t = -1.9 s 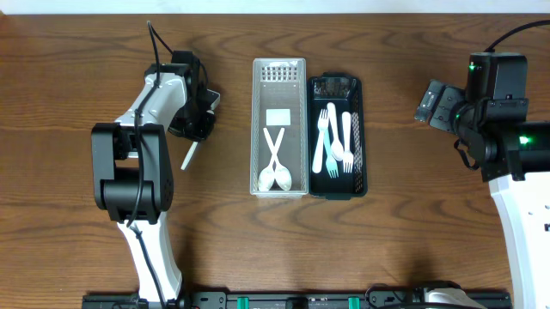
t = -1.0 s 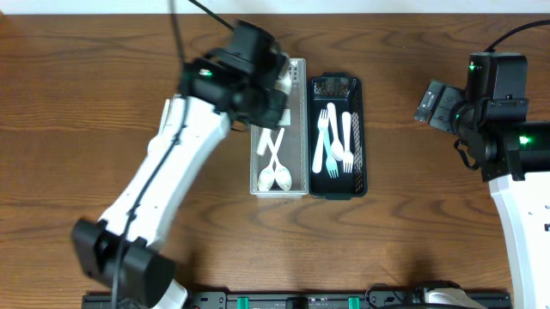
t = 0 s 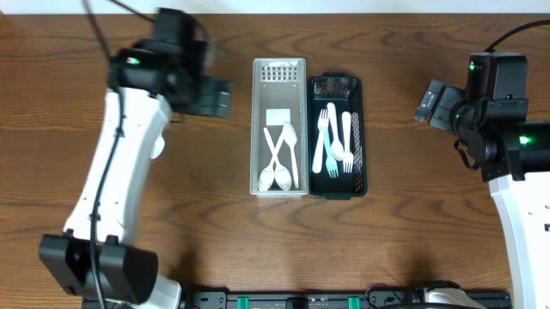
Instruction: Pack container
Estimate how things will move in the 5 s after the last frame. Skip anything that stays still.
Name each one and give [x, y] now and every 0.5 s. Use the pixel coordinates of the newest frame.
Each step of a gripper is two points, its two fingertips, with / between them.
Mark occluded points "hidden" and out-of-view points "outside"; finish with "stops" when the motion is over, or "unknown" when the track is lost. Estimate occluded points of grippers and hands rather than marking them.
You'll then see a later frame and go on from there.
white plastic spoon: [160, 130] [160, 130] [160, 130] [160, 130] [161, 130] [178, 141] [227, 112] [263, 131] [284, 142] stops
left gripper: [229, 100]/[222, 99] [201, 112]/[188, 109] [173, 123]/[155, 119] [169, 124]/[156, 122] [166, 126]/[158, 124] [184, 135]/[176, 132] [233, 109]/[224, 107] [272, 119]/[258, 117] [263, 121]/[251, 109] [211, 113]/[208, 87] [206, 112]/[203, 85]

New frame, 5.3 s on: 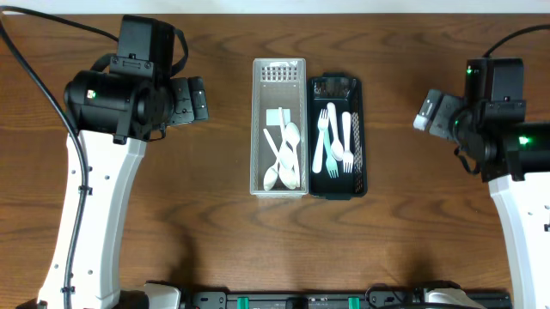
left gripper: [206, 112]/[203, 85] [206, 112]/[203, 85] [206, 112]/[203, 85] [206, 112]/[203, 85] [206, 112]/[203, 85] [206, 112]/[203, 85] [185, 116]/[173, 83] [165, 141]/[134, 129] [166, 164]/[128, 172] [174, 179]/[140, 191] [175, 179]/[141, 191]
right gripper: [417, 125]/[431, 93] [425, 150]/[453, 137] [423, 177]/[469, 188] [403, 181]/[446, 189] stops

